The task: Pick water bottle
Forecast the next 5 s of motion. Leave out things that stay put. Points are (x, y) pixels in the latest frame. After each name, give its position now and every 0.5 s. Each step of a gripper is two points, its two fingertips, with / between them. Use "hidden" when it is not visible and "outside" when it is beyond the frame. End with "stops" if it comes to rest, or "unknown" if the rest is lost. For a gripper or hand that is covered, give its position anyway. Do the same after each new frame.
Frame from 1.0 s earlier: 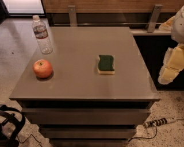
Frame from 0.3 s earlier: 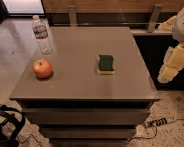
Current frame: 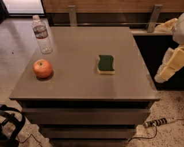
robot gripper: (157, 80)/(155, 29) (136, 76)/(138, 23) (108, 70)/(114, 14) (91, 62)/(99, 11) (74, 55)/(84, 9) (59, 49)/(73, 9) (49, 47)/(67, 14) (48, 45)/(67, 16) (45, 44)/(64, 16) (38, 41)/(57, 16) (35, 39)/(54, 16)

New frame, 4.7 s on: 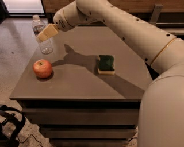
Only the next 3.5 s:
clear plastic water bottle: (42, 36) (42, 36) (42, 35) (42, 35) (41, 35) (40, 36) (39, 35) (38, 26)
robot gripper: (37, 40)/(56, 16) (34, 38)/(53, 17) (32, 37)/(47, 19) (29, 36)/(40, 22) (28, 36)/(35, 25) (28, 35)/(32, 29) (26, 35)/(30, 28) (25, 26)/(29, 20)

